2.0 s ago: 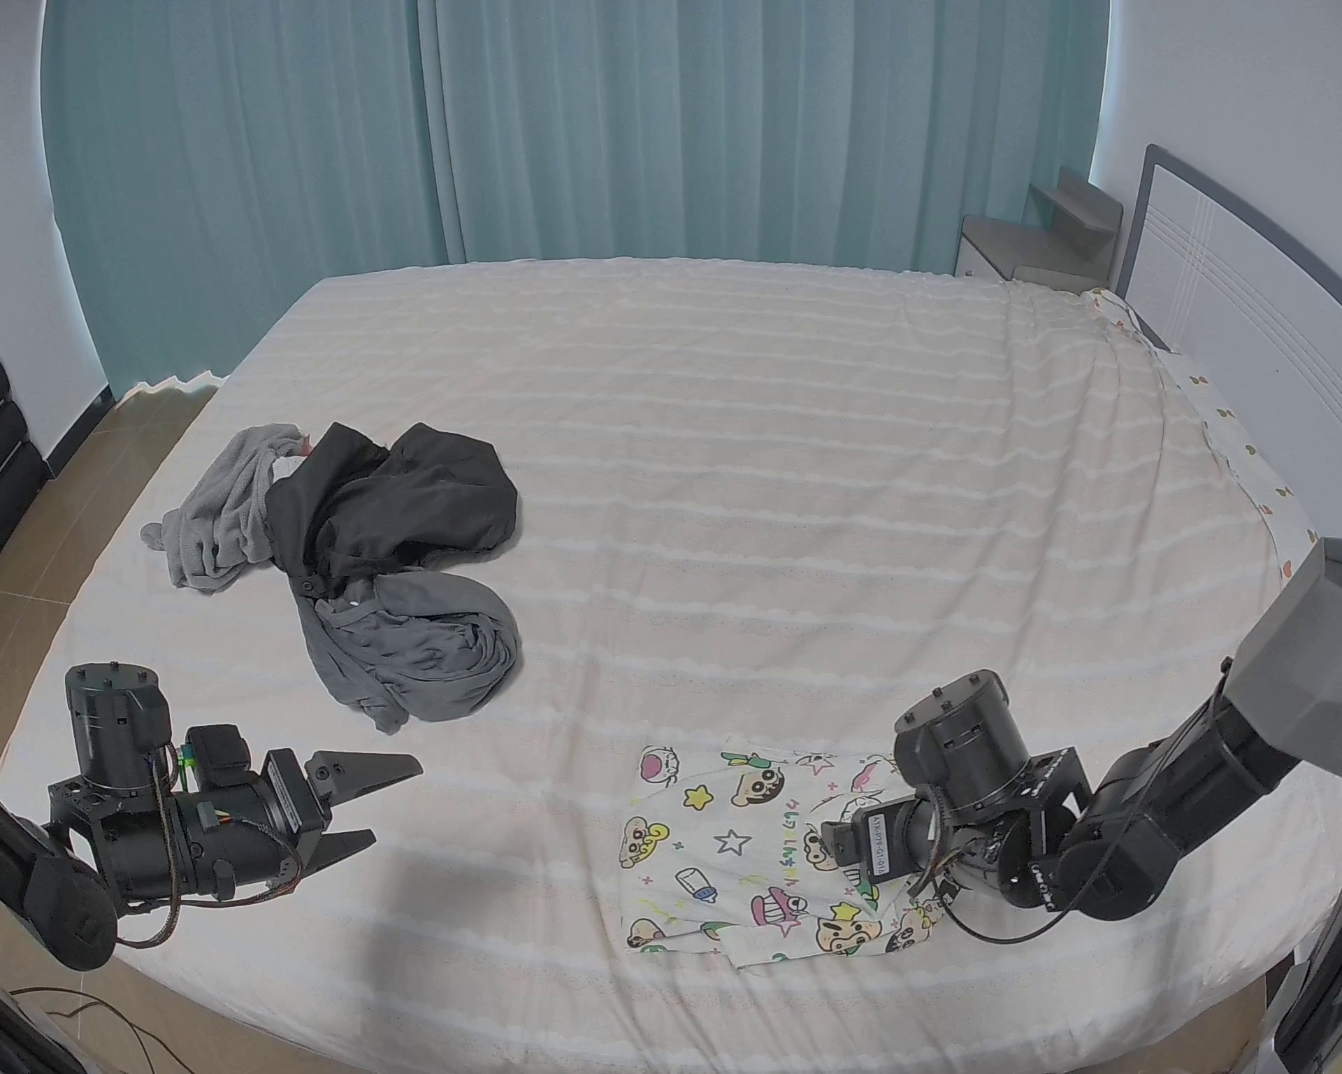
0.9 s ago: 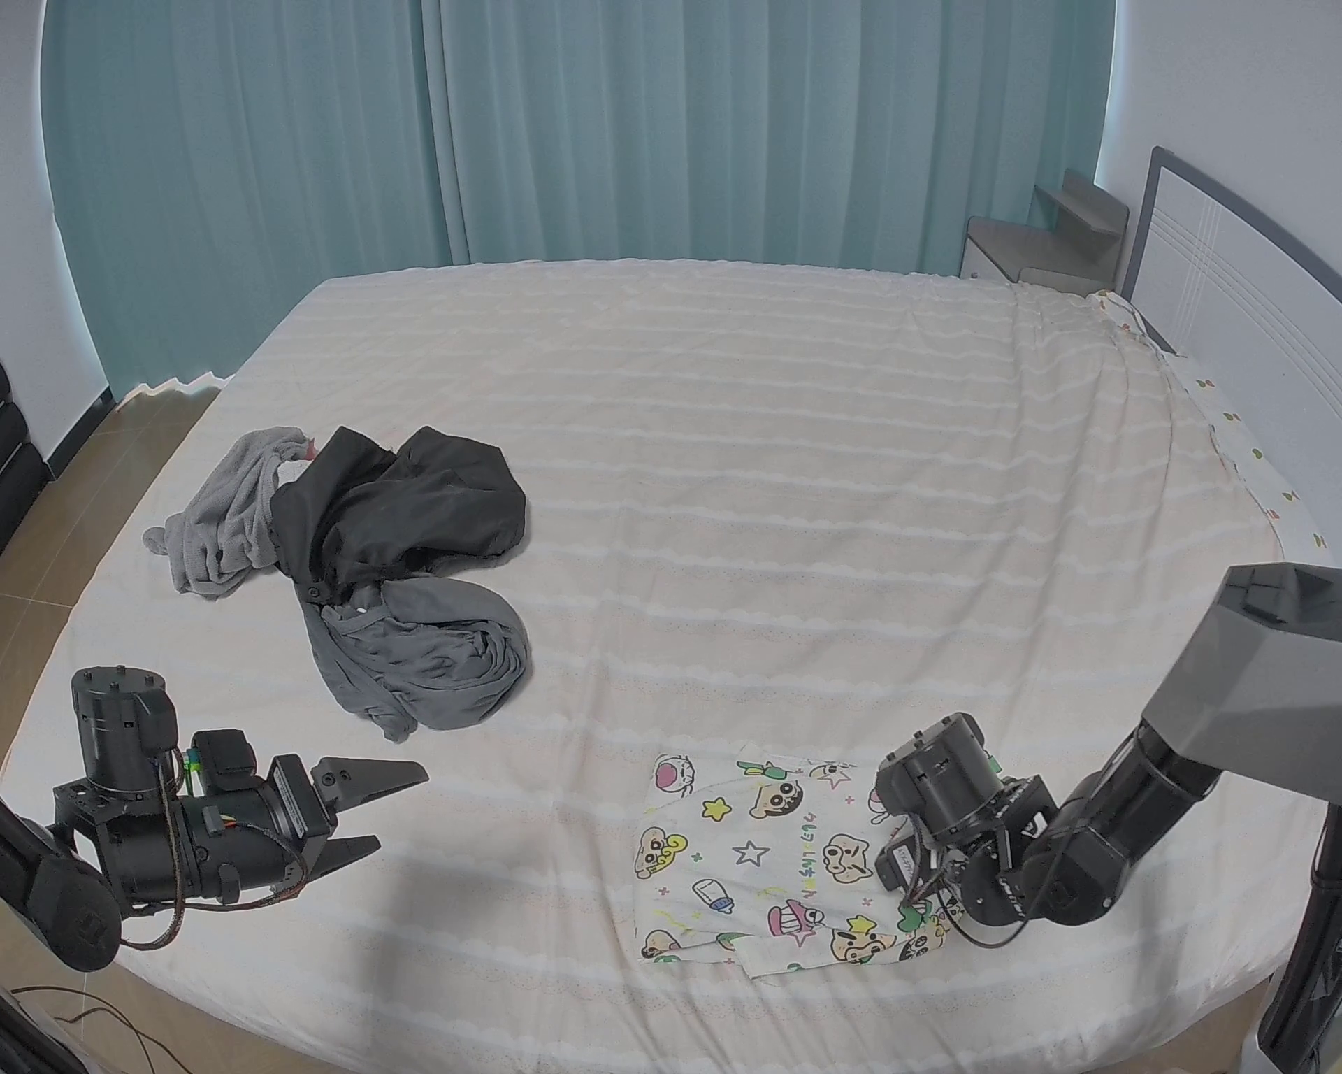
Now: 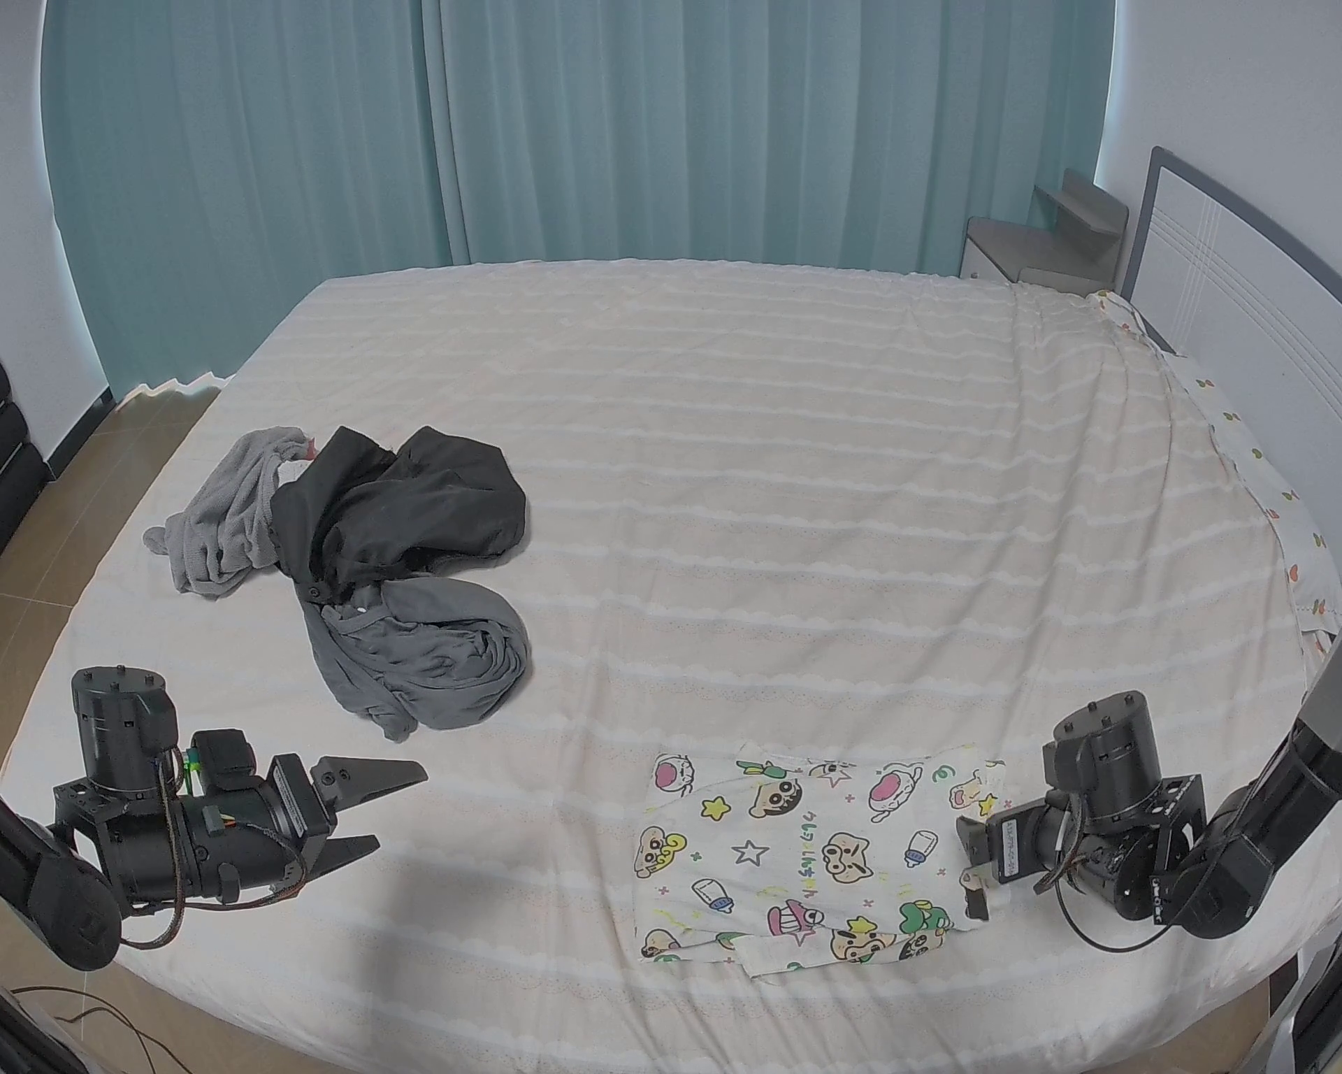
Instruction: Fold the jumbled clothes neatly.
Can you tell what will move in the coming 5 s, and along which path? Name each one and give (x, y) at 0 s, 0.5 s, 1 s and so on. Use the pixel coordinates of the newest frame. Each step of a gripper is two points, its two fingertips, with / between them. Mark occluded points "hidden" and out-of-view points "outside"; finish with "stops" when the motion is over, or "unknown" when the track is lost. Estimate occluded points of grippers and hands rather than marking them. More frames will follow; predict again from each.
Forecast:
robot's left gripper: (372, 837)/(414, 771) (374, 838)/(416, 772) (375, 841)/(418, 776) (377, 845)/(420, 780) (387, 857)/(430, 794) (393, 868)/(436, 807) (397, 879)/(441, 819) stops
robot's right gripper: (964, 810)/(1066, 779) (963, 837)/(1063, 810) (1002, 843)/(1095, 825) (1002, 774)/(1093, 766) (908, 739)/(989, 758) (904, 760)/(985, 777) (890, 794)/(970, 809) (880, 774)/(957, 792) (897, 773)/(972, 792) (883, 777)/(955, 794) (945, 786)/(948, 787)

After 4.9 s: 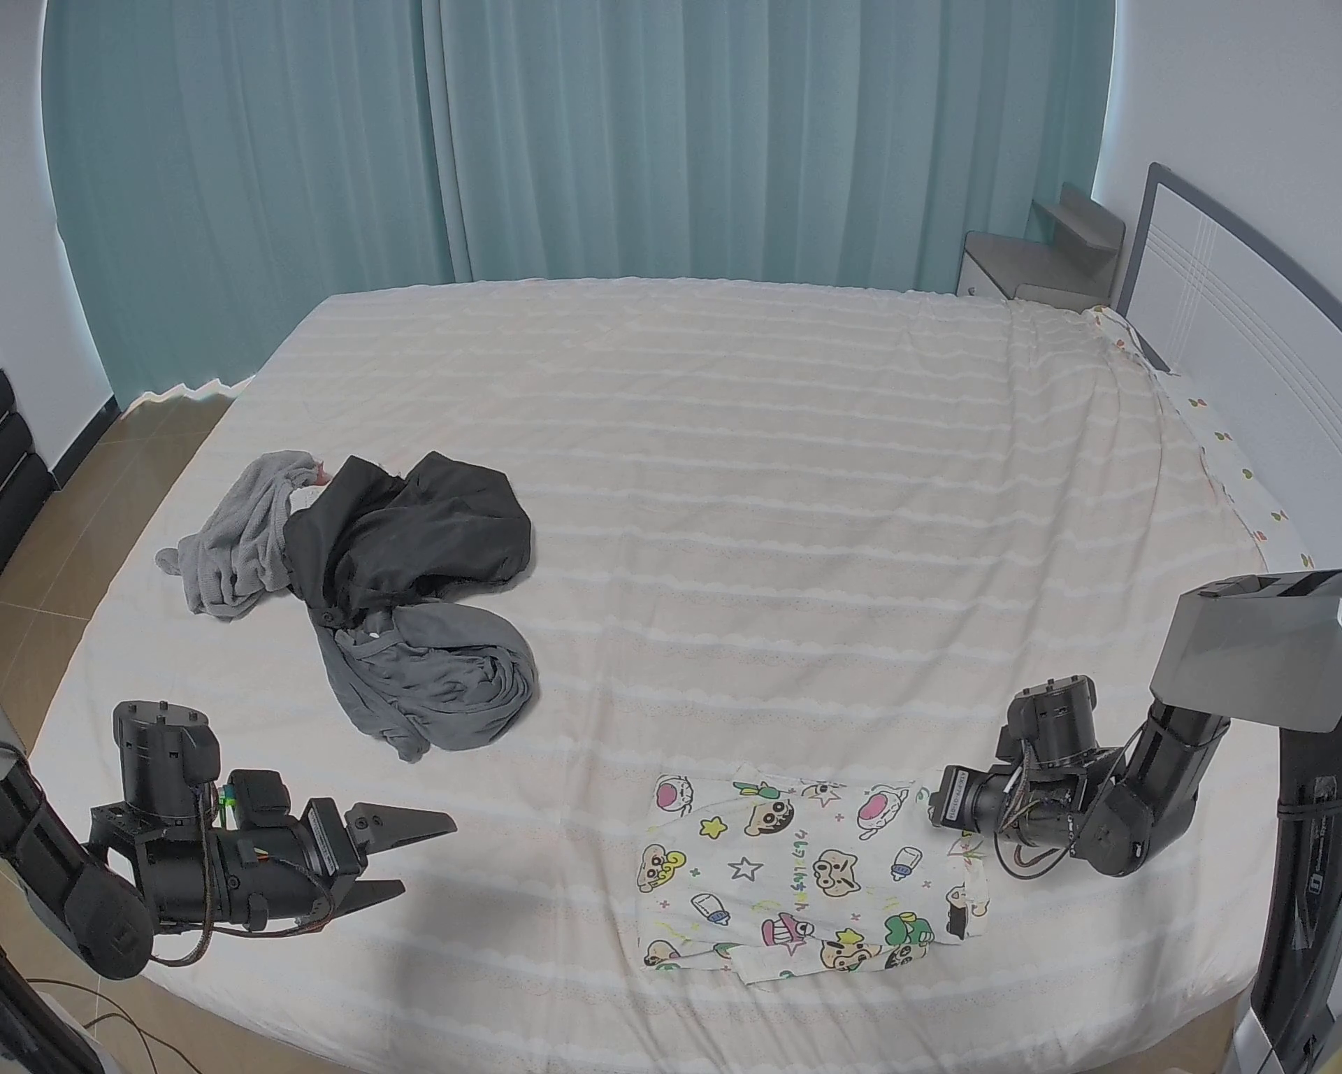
robot's left gripper: (399, 882)/(445, 823) (400, 883)/(445, 824) (400, 883)/(445, 824) (400, 883)/(445, 824) (402, 885)/(448, 827) (407, 891)/(454, 834) (407, 891)/(455, 834) (471, 893)/(551, 854) (592, 878)/(687, 870) (623, 857)/(715, 861) (649, 848)/(739, 854)
robot's right gripper: (933, 788)/(936, 789) (964, 781)/(967, 782) (977, 761)/(980, 762) (980, 764)/(982, 765) (991, 747)/(994, 747) (1006, 714)/(1009, 715) (1013, 759)/(1017, 760) (1000, 824)/(1003, 825) (998, 808)/(1001, 809) stops

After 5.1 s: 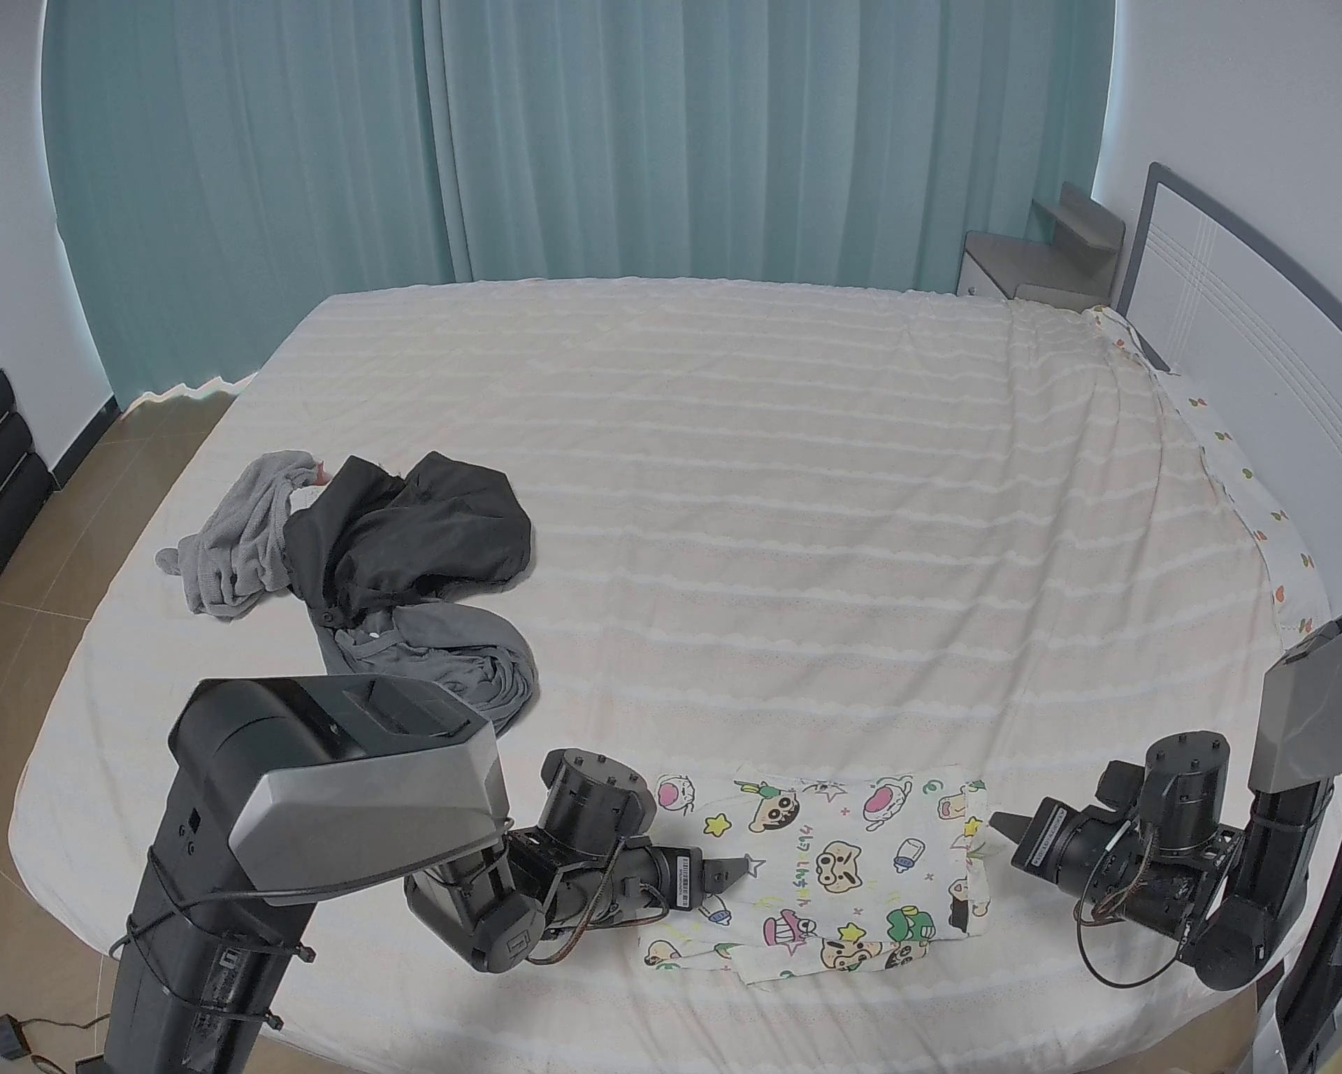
white cartoon-print garment: (812, 870) (758, 865) (705, 859) (652, 854) (514, 831) (403, 816) (388, 816) stops
robot's left gripper: (651, 849)/(741, 855) (691, 856)/(698, 856) (632, 852)/(640, 852) (512, 823)/(519, 822) (369, 805)/(374, 802) (262, 800)/(266, 796) (257, 808)/(261, 804) (223, 816)/(265, 771) (192, 733)/(234, 689) (257, 706)/(313, 670) (256, 779)/(319, 772)
robot's right gripper: (995, 808)/(998, 809) (996, 811)/(998, 812) (995, 815)/(998, 816) (996, 814)/(998, 816) (996, 815)/(999, 816) (1001, 812)/(1004, 814) (1001, 812)/(1004, 813) (1005, 803)/(1008, 804) (1063, 739)/(1066, 741) (1165, 754)/(1168, 755) (1265, 841)/(1267, 841)

